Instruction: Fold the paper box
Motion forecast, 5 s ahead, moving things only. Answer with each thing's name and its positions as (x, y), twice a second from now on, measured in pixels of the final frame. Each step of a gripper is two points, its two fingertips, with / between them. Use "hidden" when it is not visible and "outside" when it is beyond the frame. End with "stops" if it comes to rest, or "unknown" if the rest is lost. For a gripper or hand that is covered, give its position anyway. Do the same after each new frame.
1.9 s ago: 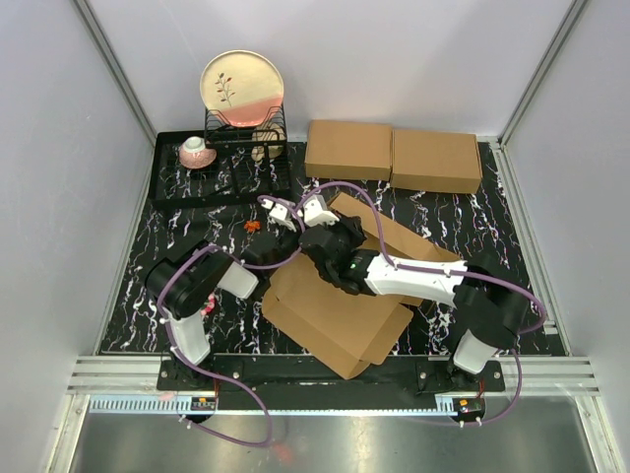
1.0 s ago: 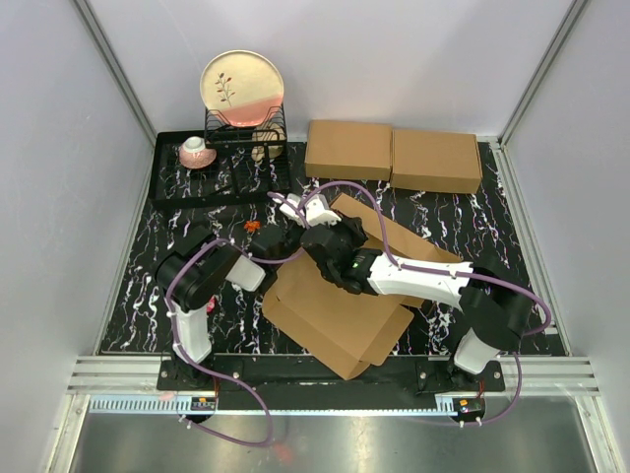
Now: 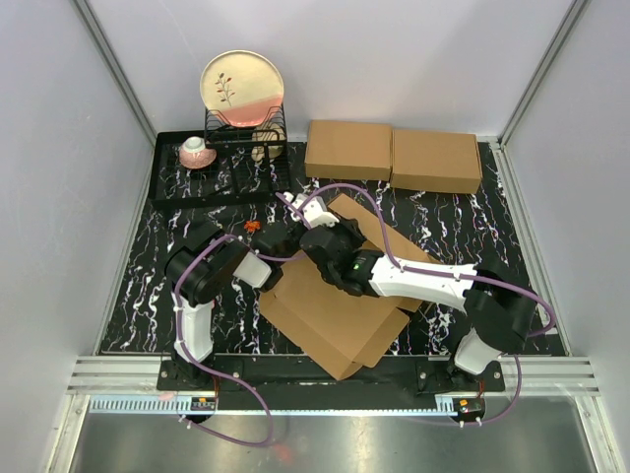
brown cardboard box with open lid: (348, 285) (349, 284) (349, 281) (350, 280) (354, 280) (348, 273) (345, 270) (345, 269) (344, 268) stops
robot's left gripper: (335, 215)/(335, 215) (335, 215)/(335, 215) (328, 213)/(328, 213) (320, 214)/(320, 214) (314, 218)/(314, 218) (302, 213)/(302, 213) (290, 216)/(290, 216) (290, 216)/(290, 216) (290, 217)/(290, 217) (289, 214)/(289, 214) (295, 208)/(295, 208)
robot's right gripper: (353, 221)/(354, 220) (348, 224)/(356, 219) (347, 218)/(364, 207) (362, 193)/(362, 193) (351, 204)/(351, 204) (387, 189)/(405, 189) (418, 218)/(433, 221) (403, 215)/(421, 216) (402, 205)/(416, 205) (399, 197)/(419, 196) (405, 196)/(426, 195)

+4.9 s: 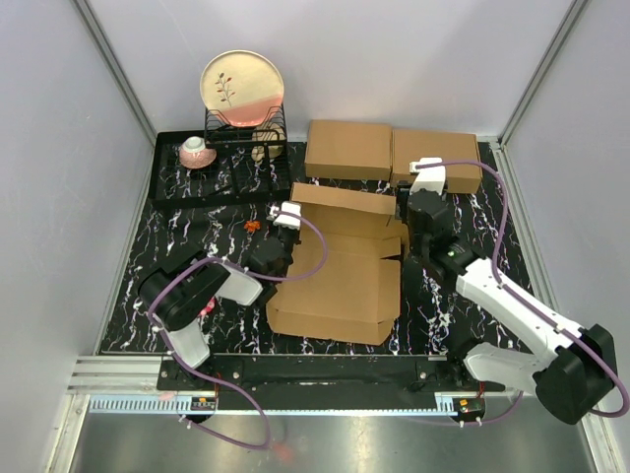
brown cardboard box with open lid: (341, 264) (341, 268) (342, 271) (343, 274) (344, 274) (341, 277) (341, 274) (342, 272) stops
robot's right gripper: (407, 194)/(428, 194) (400, 209)/(419, 208) (409, 209)/(430, 209) (402, 216)/(421, 213) (406, 213)/(415, 211) (401, 215)/(401, 215) (400, 212)/(422, 216) (410, 255)/(429, 261) (392, 256)/(409, 263) (386, 249)/(402, 255) (392, 246)/(408, 251)

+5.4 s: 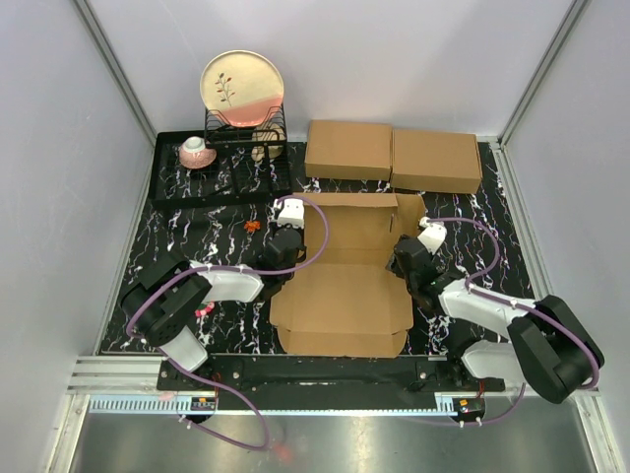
robot's left gripper: (294, 221)/(294, 221) (296, 222)/(296, 222) (296, 222)/(296, 222) (296, 222)/(296, 222) (296, 222)/(296, 222) (297, 223)/(297, 223) (297, 223)/(297, 223) (297, 223)/(297, 223) (297, 223)/(297, 223) (299, 219)/(299, 219) (312, 210)/(312, 210)
robot's right gripper: (394, 255)/(411, 261) (395, 254)/(398, 255) (379, 257)/(392, 258) (410, 220)/(432, 225) (449, 215)/(465, 226) (430, 227)/(444, 236) (431, 222)/(446, 232) (419, 233)/(436, 241) (411, 234)/(423, 237) (422, 231)/(422, 232) (424, 223)/(424, 223)

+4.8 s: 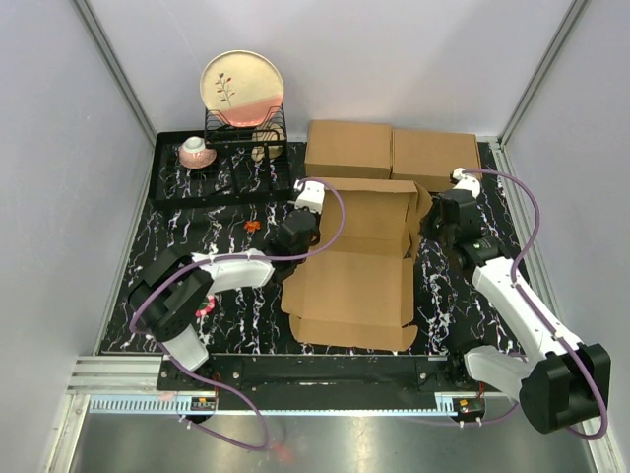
brown cardboard box with open lid: (357, 264) (358, 269) (361, 268) (360, 265) (354, 273) stops
robot's right gripper: (422, 221)/(422, 221) (431, 224)/(431, 224) (434, 221)/(434, 221) (427, 216)/(427, 216) (412, 233)/(412, 233) (396, 234)/(408, 236) (399, 232)/(420, 235) (430, 230)/(449, 236) (414, 250)/(434, 256) (405, 235)/(424, 241) (402, 229)/(422, 234)

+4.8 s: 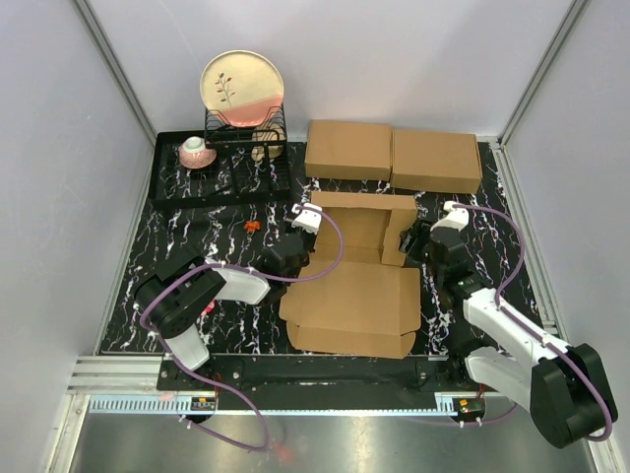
brown cardboard box with open lid: (354, 275) (354, 275) (356, 273) (353, 278) (351, 281) (349, 283) stops
robot's right gripper: (403, 232)/(421, 237) (396, 225)/(417, 229) (395, 225)/(409, 228) (395, 227)/(412, 229) (401, 231)/(414, 233) (402, 235)/(418, 238) (413, 238)/(413, 238) (399, 238)/(414, 241) (402, 246)/(405, 247) (402, 246)/(405, 246) (400, 259)/(403, 259)

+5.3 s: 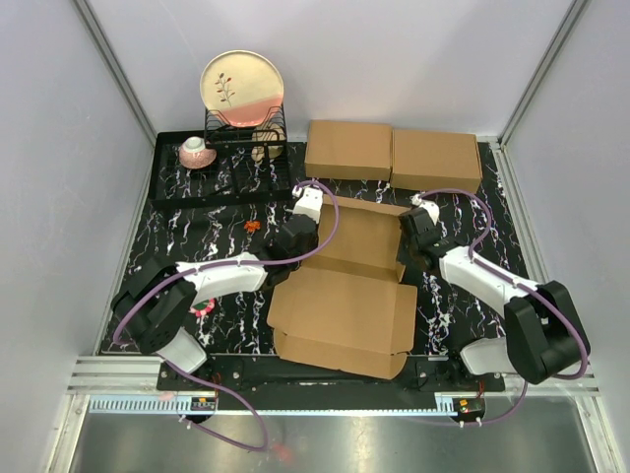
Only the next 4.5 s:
brown cardboard box with open lid: (350, 287) (350, 286) (351, 285) (352, 283) (364, 293) (373, 313) (370, 307) (370, 306) (370, 304) (373, 289)
robot's left gripper: (309, 222)/(309, 222) (309, 222)/(309, 222) (309, 222)/(309, 222) (313, 219)/(313, 219) (316, 250)/(318, 251) (318, 262)/(328, 268) (317, 254)/(329, 261) (311, 235)/(330, 245) (309, 239)/(327, 247) (306, 221)/(324, 227)
robot's right gripper: (404, 256)/(404, 256) (398, 252)/(411, 255) (406, 249)/(406, 249) (408, 247)/(408, 247) (401, 264)/(418, 264) (393, 254)/(424, 255) (392, 246)/(425, 248) (400, 231)/(435, 235) (399, 230)/(432, 234) (396, 213)/(428, 218)

